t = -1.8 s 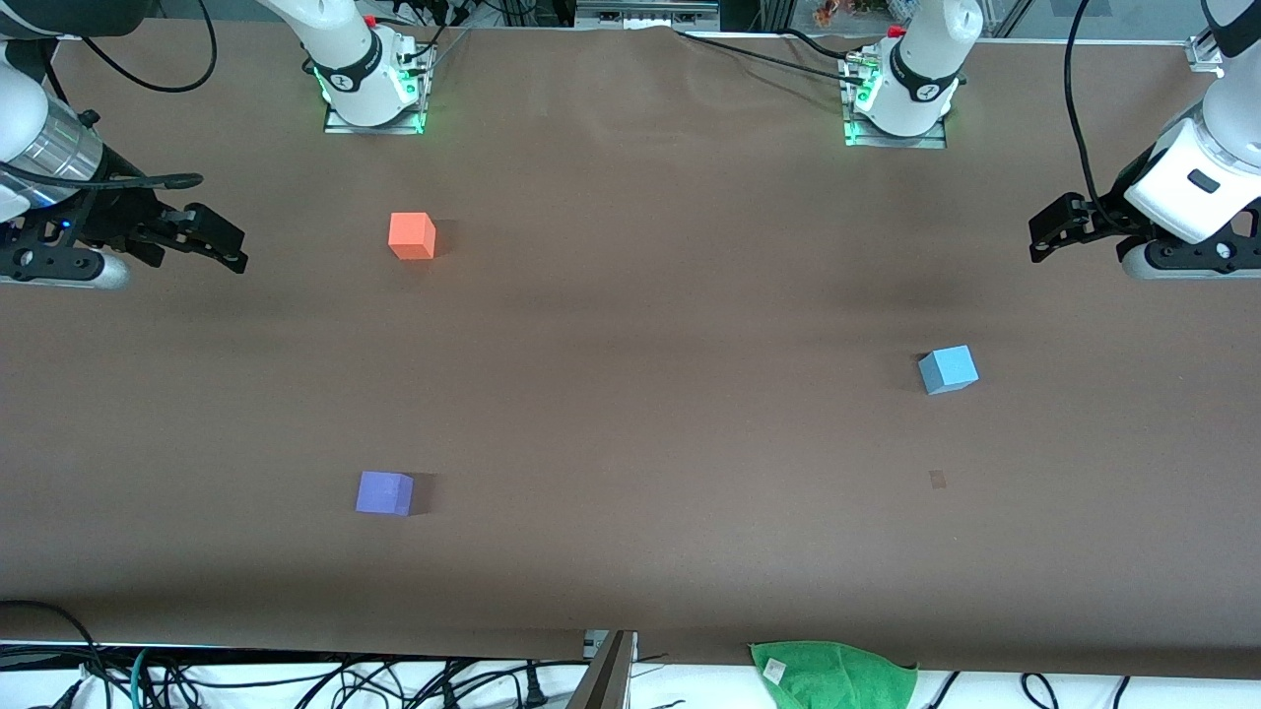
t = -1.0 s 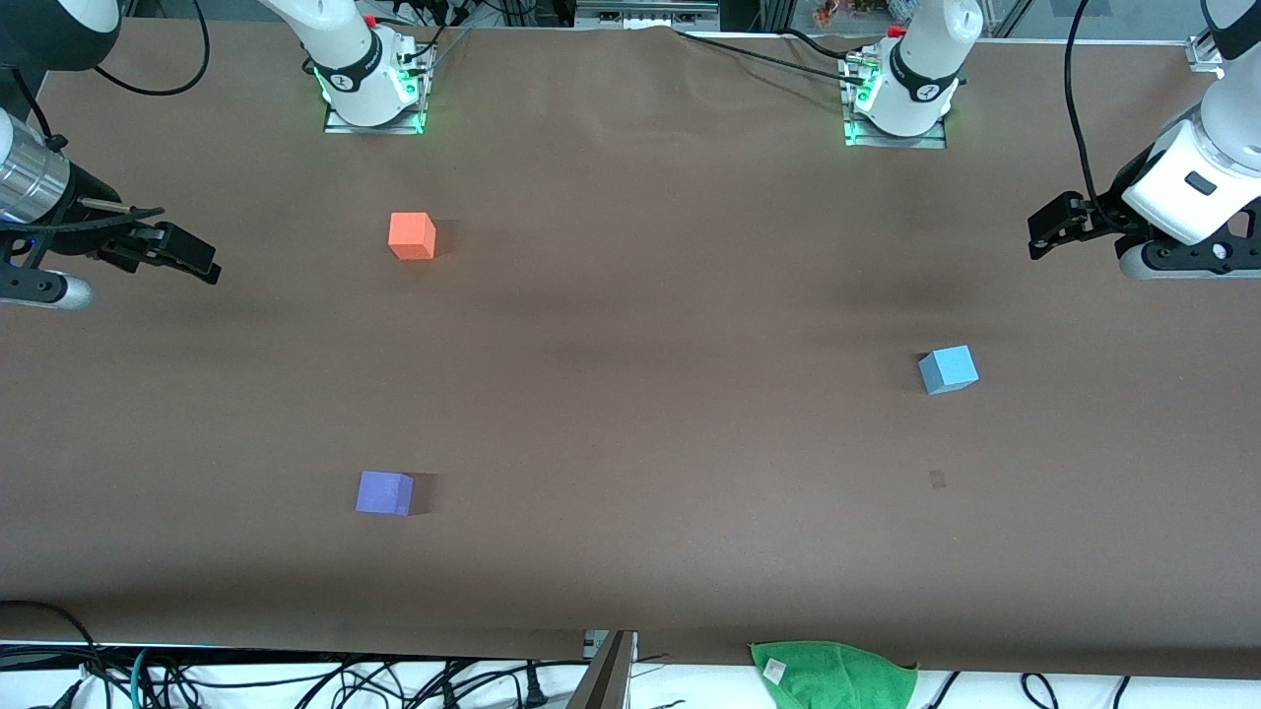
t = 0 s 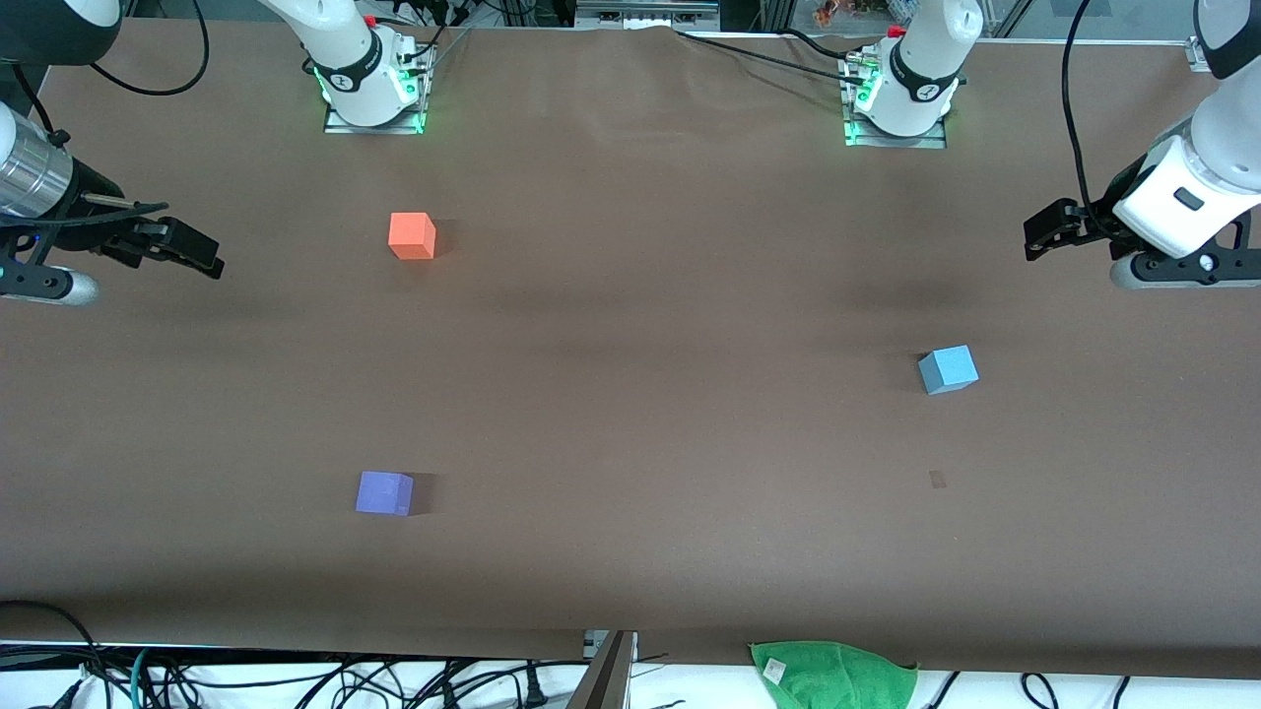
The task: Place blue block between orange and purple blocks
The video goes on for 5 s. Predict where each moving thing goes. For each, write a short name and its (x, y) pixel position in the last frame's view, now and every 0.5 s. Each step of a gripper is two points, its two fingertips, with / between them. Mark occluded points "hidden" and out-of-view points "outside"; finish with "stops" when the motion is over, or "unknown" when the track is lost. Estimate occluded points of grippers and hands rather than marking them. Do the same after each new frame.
light blue block: (948, 368) (948, 368) (948, 368) (948, 368) (948, 368) (950, 378) (943, 386) (872, 371) hidden hidden hidden
robot's left gripper: (1030, 252)/(1108, 251) (1026, 269)/(1100, 264) (987, 328)/(1049, 317) (950, 364)/(1004, 354) (925, 375)/(975, 367) (921, 371)/(958, 365) (940, 385)/(973, 383) (858, 363)/(894, 366) (693, 330)/(728, 332) (625, 343)/(656, 342) (613, 349)/(658, 348)
robot's right gripper: (143, 262)/(216, 272) (141, 277)/(215, 285) (138, 281)/(212, 290) (138, 282)/(212, 290) (141, 283)/(216, 292) (138, 284)/(212, 293) (137, 285)/(211, 294) (140, 294)/(214, 303) (178, 315)/(248, 324) (213, 324)/(280, 330) (224, 322)/(291, 327)

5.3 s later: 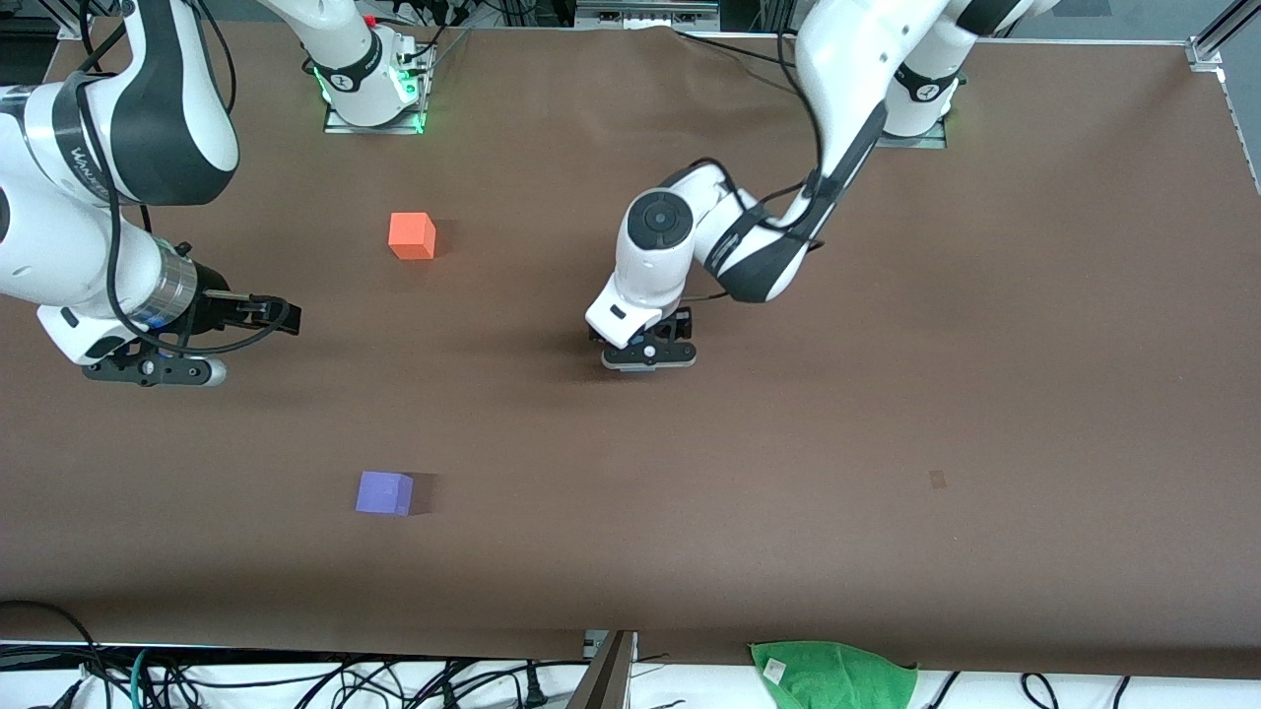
light blue block: hidden (636, 349) hidden hidden hidden (617, 362) (550, 363) (480, 364) (409, 364) stops
robot's left gripper: (611, 342)/(665, 340) (718, 325)/(783, 313) (912, 333)/(986, 323) (1003, 292)/(1082, 293) (1038, 250)/(1115, 250) (1027, 248)/(1104, 250) stops
robot's right gripper: (227, 322)/(294, 326) (342, 318)/(405, 326) (564, 336)/(620, 347) (619, 339)/(670, 347) (614, 344)/(663, 350) (603, 359)/(634, 362) (463, 389)/(496, 390) (380, 367)/(410, 370) (375, 364)/(422, 368) (302, 302)/(365, 306) (198, 236)/(271, 236)

